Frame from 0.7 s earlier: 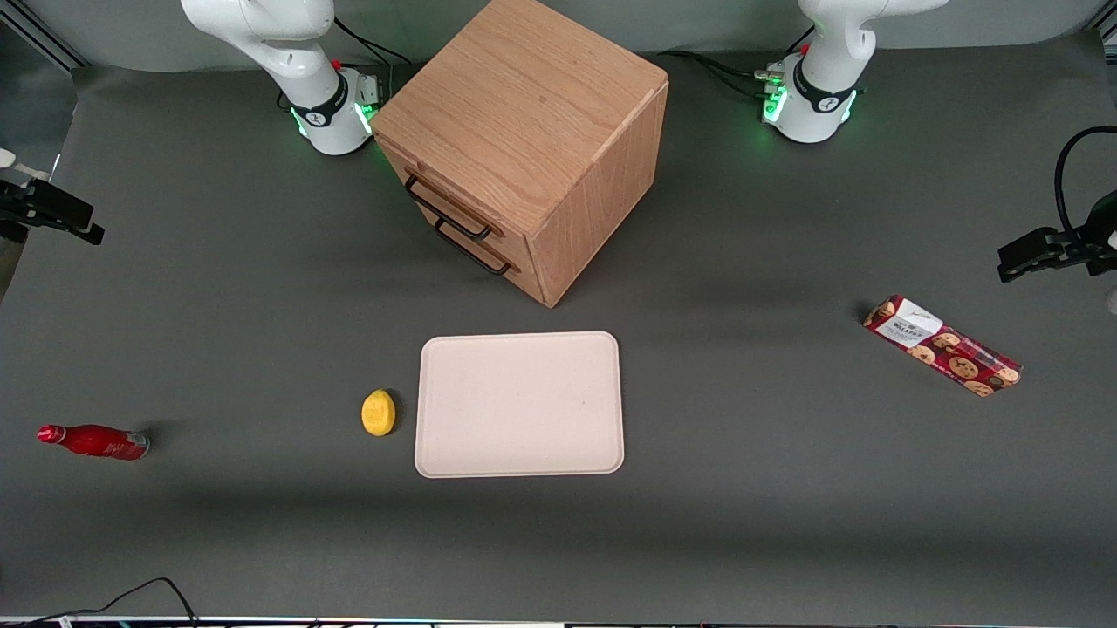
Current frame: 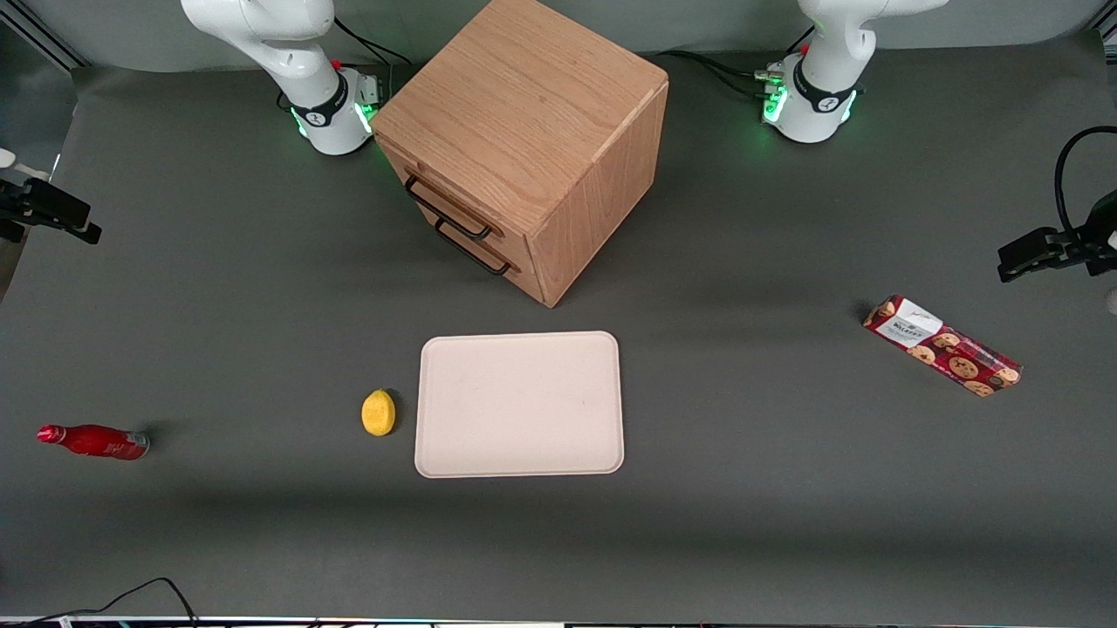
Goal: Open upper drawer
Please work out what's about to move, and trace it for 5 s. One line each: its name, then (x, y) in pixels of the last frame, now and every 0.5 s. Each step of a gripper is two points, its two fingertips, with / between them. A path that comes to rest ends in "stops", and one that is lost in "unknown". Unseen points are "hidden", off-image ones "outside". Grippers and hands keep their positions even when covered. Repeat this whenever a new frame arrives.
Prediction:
gripper: (25, 236)/(96, 238) (65, 228)/(137, 223) (186, 212)/(255, 189) (303, 185)/(364, 150) (347, 201)/(399, 161) (380, 231)/(423, 190) (392, 240)/(432, 200) (405, 245)/(443, 207) (411, 246)/(448, 209) (418, 249)/(451, 210) (420, 253)/(451, 213)

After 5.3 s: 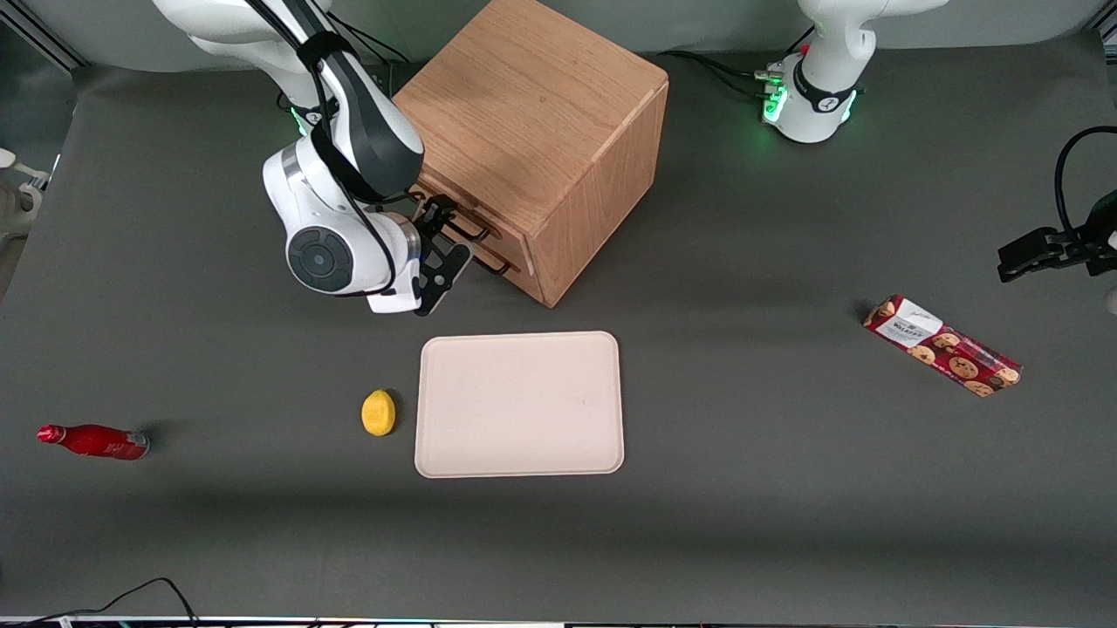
wooden upper drawer with black handle: (518, 147) (508, 157) (495, 172) (477, 191) (466, 202) (454, 216) (442, 229) (431, 242) (419, 254) stops
gripper: (420, 256)/(449, 215) (417, 271)/(445, 228) (409, 285)/(435, 241) (391, 307)/(418, 263) (378, 320)/(406, 276) (365, 336)/(392, 291) (349, 347)/(379, 303) (333, 358)/(362, 314) (319, 370)/(347, 326) (317, 374)/(345, 329) (289, 359)/(326, 315)

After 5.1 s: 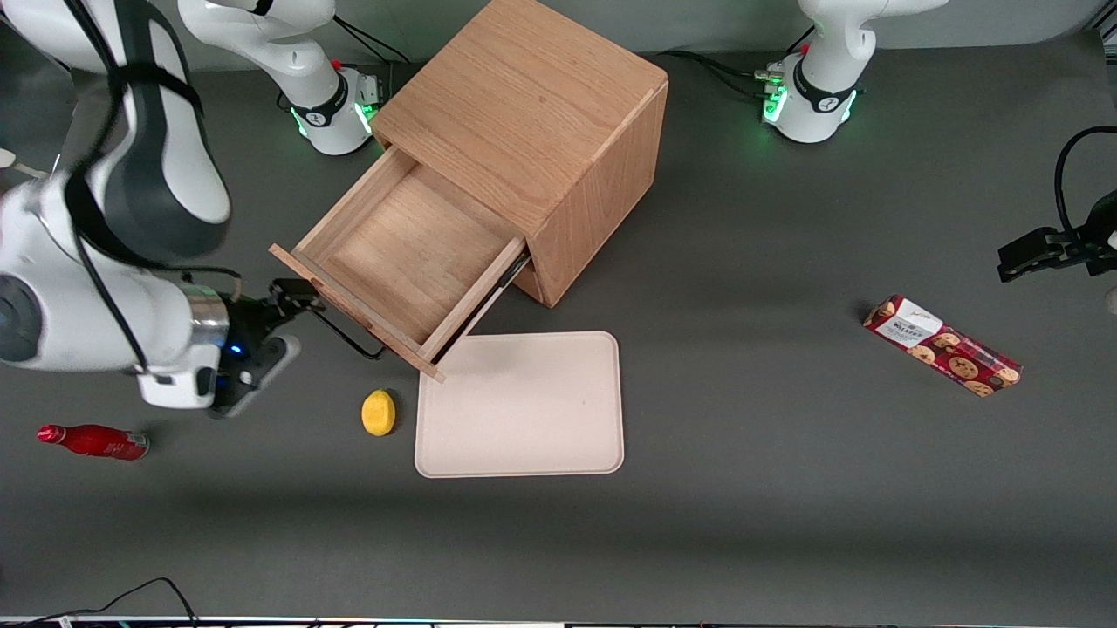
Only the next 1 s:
gripper: (282, 352)/(321, 310) (202, 283)/(265, 261) (153, 235)/(220, 227)

